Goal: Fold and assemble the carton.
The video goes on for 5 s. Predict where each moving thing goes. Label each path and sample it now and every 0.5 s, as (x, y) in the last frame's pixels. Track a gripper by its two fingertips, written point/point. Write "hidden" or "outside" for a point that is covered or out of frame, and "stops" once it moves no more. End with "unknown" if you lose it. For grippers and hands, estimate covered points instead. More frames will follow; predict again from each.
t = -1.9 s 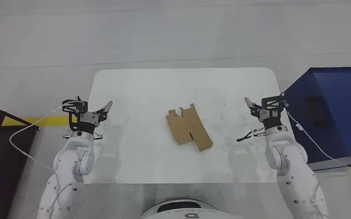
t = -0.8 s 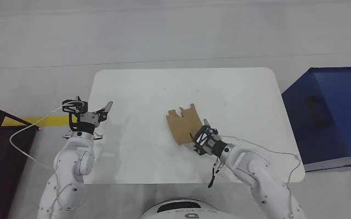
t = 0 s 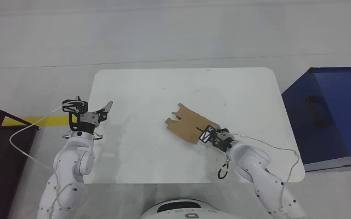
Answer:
brown cardboard carton: (191, 124) (195, 102) (209, 81) (211, 80) (184, 90) (179, 98) (183, 97) (188, 87) (180, 76) (172, 66) (164, 68)
robot's right gripper: (208, 135)/(214, 127) (217, 105)/(217, 105) (236, 84)/(237, 83) (243, 76)/(244, 76) (225, 79)/(226, 79) (184, 95)/(185, 94) (162, 102)/(163, 102) (162, 101)/(162, 101) (171, 82)/(170, 82) (168, 84)/(168, 84) (178, 90)/(178, 89)

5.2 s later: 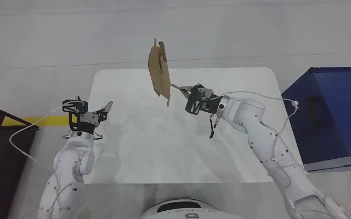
brown cardboard carton: (161, 71) (159, 106) (165, 106) (164, 116) (159, 119) (158, 107) (157, 94) (157, 93) (159, 94) (165, 99) (164, 98)
robot's left gripper: (77, 98)/(113, 102) (77, 98)/(113, 102) (77, 97)/(114, 102) (130, 89)/(151, 126) (145, 101)/(155, 133) (137, 97)/(137, 97) (145, 93)/(145, 93) (145, 93)/(144, 93) (150, 101)/(150, 101) (155, 104)/(155, 104) (151, 97)/(151, 98)
robot's right gripper: (179, 90)/(179, 89) (178, 91)/(178, 91) (178, 97)/(179, 97) (168, 121)/(168, 121) (166, 126)/(166, 126) (170, 118)/(171, 111) (191, 120)/(196, 86) (205, 113)/(203, 82) (197, 113)/(194, 86) (189, 104)/(186, 95) (186, 101)/(186, 100)

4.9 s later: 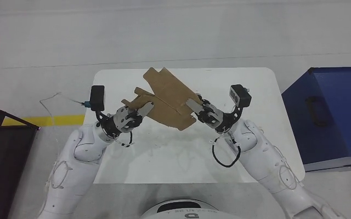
brown cardboard carton: (165, 99) (162, 95) (162, 94) (163, 95) (173, 94) (169, 96) (170, 101) (179, 106) (185, 102) stops
robot's left gripper: (154, 101)/(154, 101) (149, 93)/(149, 94) (149, 95)/(149, 95) (150, 96)/(150, 96) (149, 97)/(154, 112) (157, 103)/(160, 124) (156, 103)/(160, 127) (131, 91)/(141, 112) (142, 99)/(149, 118) (153, 107)/(161, 137) (157, 106)/(164, 125)
robot's right gripper: (187, 100)/(186, 100) (188, 105)/(185, 96) (189, 101)/(187, 94) (185, 98)/(184, 98) (197, 91)/(197, 91) (181, 97)/(182, 97) (181, 98)/(181, 98) (192, 95)/(192, 94) (203, 88)/(203, 88) (200, 88)/(200, 88) (198, 88)/(198, 88)

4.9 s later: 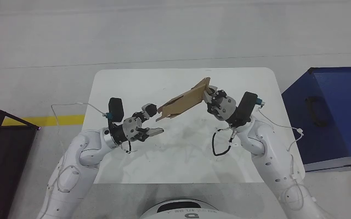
brown cardboard carton: (185, 101) (179, 102) (174, 100) (168, 91) (165, 84) (165, 91) (160, 85) (161, 79) (164, 83) (167, 90) (169, 94)
robot's left gripper: (155, 105)/(164, 132) (161, 114)/(161, 114) (156, 103)/(156, 104) (145, 89)/(145, 89) (144, 85)/(144, 85) (145, 87)/(145, 88) (141, 81)/(141, 82) (139, 78)/(139, 78) (142, 81)/(142, 82) (147, 85)/(147, 85) (148, 87)/(148, 87)
robot's right gripper: (199, 88)/(199, 88) (192, 91)/(192, 91) (186, 102)/(192, 91) (189, 121)/(211, 80) (184, 136)/(196, 89) (175, 132)/(183, 90) (174, 127)/(184, 88) (172, 129)/(183, 91) (170, 126)/(182, 88) (163, 129)/(172, 92) (163, 116)/(165, 104)

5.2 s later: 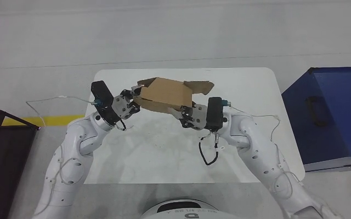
brown cardboard carton: (169, 95) (183, 87) (183, 85) (188, 77) (201, 68) (199, 78) (179, 90) (159, 102) (162, 106) (165, 109) (167, 112)
robot's left gripper: (148, 87)/(149, 88) (124, 78)/(146, 102) (124, 81)/(148, 107) (129, 84)/(153, 109) (124, 83)/(149, 108) (124, 82)/(148, 107) (133, 83)/(155, 114) (136, 84)/(158, 116) (132, 83)/(154, 114) (118, 84)/(142, 108) (110, 74)/(133, 95)
robot's right gripper: (166, 108)/(166, 108) (191, 95)/(191, 95) (194, 93)/(194, 93) (207, 86)/(207, 85) (225, 64)/(224, 63) (222, 74)/(222, 73) (180, 100)/(180, 100) (170, 111)/(170, 110) (172, 115)/(172, 115) (180, 105)/(180, 105) (184, 103)/(184, 103)

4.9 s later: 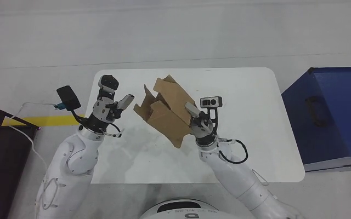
brown cardboard carton: (167, 111) (164, 115) (161, 119) (162, 119) (155, 118) (156, 116) (168, 112) (169, 112) (168, 118) (165, 114) (167, 114)
robot's left gripper: (111, 76)/(133, 96) (116, 72)/(145, 101) (117, 73)/(148, 102) (123, 75)/(153, 106) (126, 75)/(156, 107) (102, 70)/(135, 96) (102, 73)/(134, 100) (110, 71)/(142, 103) (128, 76)/(161, 108) (111, 70)/(147, 99) (102, 69)/(139, 91)
robot's right gripper: (186, 102)/(185, 102) (176, 108)/(176, 108) (170, 113)/(170, 113) (170, 106)/(170, 106) (165, 107)/(165, 107) (165, 106)/(165, 106) (179, 99)/(179, 99) (179, 101)/(179, 101) (173, 105)/(173, 105) (175, 104)/(175, 104) (180, 103)/(180, 103)

